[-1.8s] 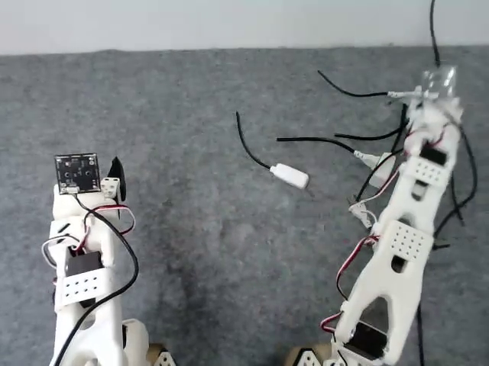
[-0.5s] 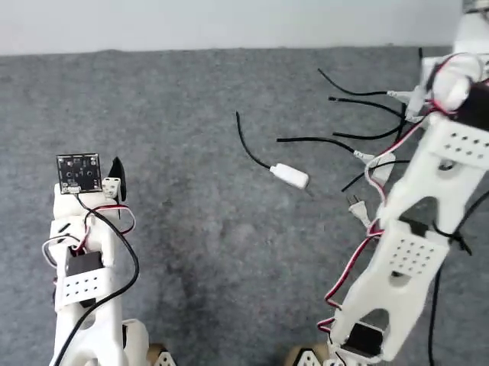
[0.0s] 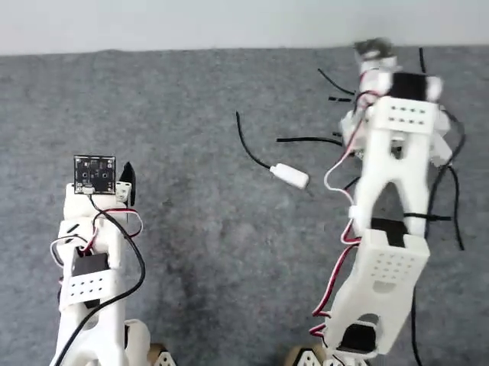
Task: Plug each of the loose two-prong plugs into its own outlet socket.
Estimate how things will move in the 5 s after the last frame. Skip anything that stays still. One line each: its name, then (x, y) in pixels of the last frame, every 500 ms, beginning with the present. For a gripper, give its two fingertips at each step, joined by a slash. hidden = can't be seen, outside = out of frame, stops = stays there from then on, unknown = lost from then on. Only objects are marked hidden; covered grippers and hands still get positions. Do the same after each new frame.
white outlet socket with black cord: (287, 175) (287, 175) (287, 175) (287, 175) (287, 175) (287, 175) (286, 178) (274, 193) (238, 236) (240, 273) (256, 239)
right gripper: (365, 134)/(390, 125) (290, 178)/(311, 158) (304, 198)/(326, 172) (307, 207)/(329, 178) (295, 199)/(316, 172) (283, 191)/(302, 165) (281, 188)/(293, 169) (272, 203)/(281, 184) (237, 246)/(246, 227) (241, 283)/(247, 264) (254, 249)/(263, 230)

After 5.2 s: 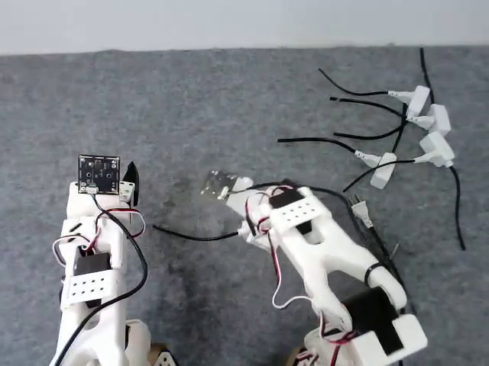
white outlet socket with black cord: (259, 231) (256, 211) (256, 212) (257, 213) (256, 212) (248, 186) (246, 182) (245, 178) (243, 175) stops
left gripper: (107, 158)/(132, 161) (107, 158)/(132, 161) (107, 158)/(132, 161) (107, 158)/(132, 161) (107, 158)/(132, 161) (107, 158)/(132, 161) (115, 160)/(140, 164) (123, 161)/(149, 166) (128, 162)/(154, 168) (148, 170)/(171, 179) (163, 175)/(183, 188)
right gripper: (257, 241)/(267, 222) (255, 221)/(266, 202) (260, 227)/(274, 206) (264, 233)/(282, 210) (254, 222)/(265, 202) (245, 195)/(256, 175) (244, 191)/(255, 172) (244, 187)/(254, 168) (242, 184)/(253, 165) (242, 183)/(253, 164) (239, 180)/(253, 162)

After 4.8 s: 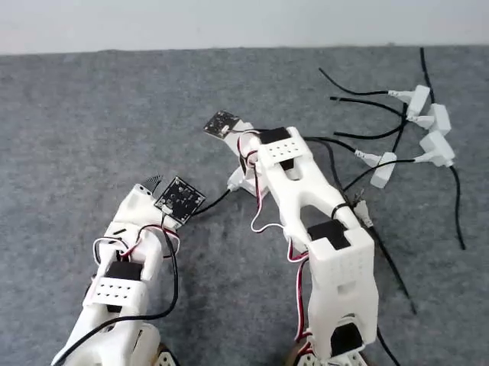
white outlet socket with black cord: (242, 175) (239, 169) (224, 154) (227, 157) stops
white two-prong plug with black cord: (364, 217) (364, 217) (364, 217) (364, 217) hidden hidden (364, 217) (364, 217) (343, 222) hidden hidden
left gripper: (163, 175)/(183, 188) (163, 175)/(183, 188) (147, 170)/(170, 181) (149, 170)/(171, 182) (155, 170)/(176, 184) stops
right gripper: (241, 183)/(253, 164) (236, 175)/(253, 159) (225, 162)/(247, 147) (253, 177)/(275, 157) (326, 205)/(346, 184) (339, 214)/(359, 195) (350, 221)/(370, 204) (355, 217)/(369, 206) (336, 222)/(346, 213) (318, 228)/(328, 219) (312, 230)/(322, 221)

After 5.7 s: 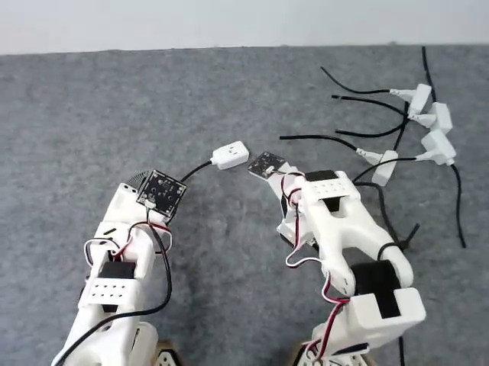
left gripper: (155, 170)/(176, 184) (155, 170)/(176, 184) (179, 181)/(199, 199) (195, 196)/(217, 218) (197, 208)/(220, 233) (198, 220)/(224, 247) (202, 219)/(228, 249) (207, 216)/(232, 247) (196, 212)/(220, 240) (180, 208)/(206, 230) (172, 201)/(199, 219)
right gripper: (304, 233)/(314, 224) (306, 233)/(316, 223) (287, 233)/(296, 224) (271, 238)/(279, 228) (262, 248)/(269, 238) (253, 258)/(259, 247) (256, 261)/(262, 251) (261, 263)/(267, 252) (264, 263)/(270, 253) (266, 264)/(273, 253) (261, 225)/(267, 213)

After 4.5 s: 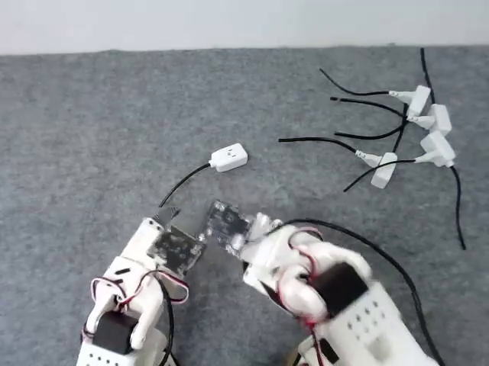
white two-prong plug with black cord: hidden hidden hidden (257, 148) (249, 157) (251, 162) hidden hidden hidden hidden hidden
left gripper: (180, 208)/(206, 230) (172, 201)/(199, 219) (164, 195)/(193, 207) (158, 189)/(188, 198) (158, 189)/(188, 198) (150, 184)/(181, 191) (160, 172)/(191, 181) (186, 158)/(214, 171) (212, 145)/(238, 161) (215, 145)/(236, 165) (217, 146)/(235, 169)
right gripper: (266, 264)/(273, 253) (261, 225)/(267, 213) (256, 185)/(261, 174) (250, 155)/(256, 143) (243, 164)/(248, 152) (245, 169)/(250, 156) (255, 179)/(261, 167) (266, 197)/(272, 185) (277, 214)/(283, 203) (280, 221)/(286, 209) (283, 227)/(289, 216)

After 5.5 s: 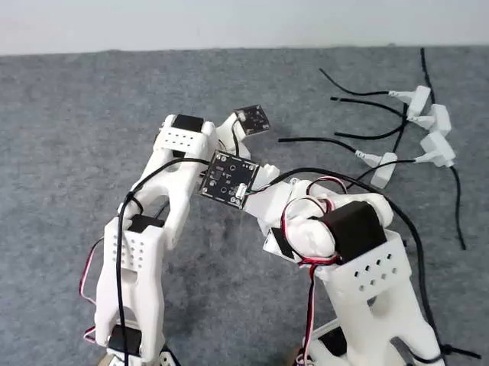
white outlet socket with black cord: (227, 157) (226, 157) (225, 158) (224, 171) (219, 199) (209, 215) (203, 215) (214, 216) (225, 217) stops
left gripper: (219, 146)/(233, 173) (219, 148)/(231, 169) (219, 150)/(230, 167) (218, 163)/(230, 179) (213, 191)/(226, 206) (203, 207)/(217, 222) (190, 207)/(207, 225) (172, 208)/(197, 235) (154, 210)/(187, 246) (163, 210)/(196, 245) (172, 211)/(205, 244)
right gripper: (286, 234)/(292, 223) (286, 234)/(292, 223) (286, 234)/(292, 223) (283, 233)/(289, 222) (280, 233)/(286, 221) (276, 235)/(282, 223) (267, 239)/(273, 227) (260, 235)/(266, 223) (253, 231)/(260, 220) (246, 220)/(251, 208) (239, 210)/(242, 197)

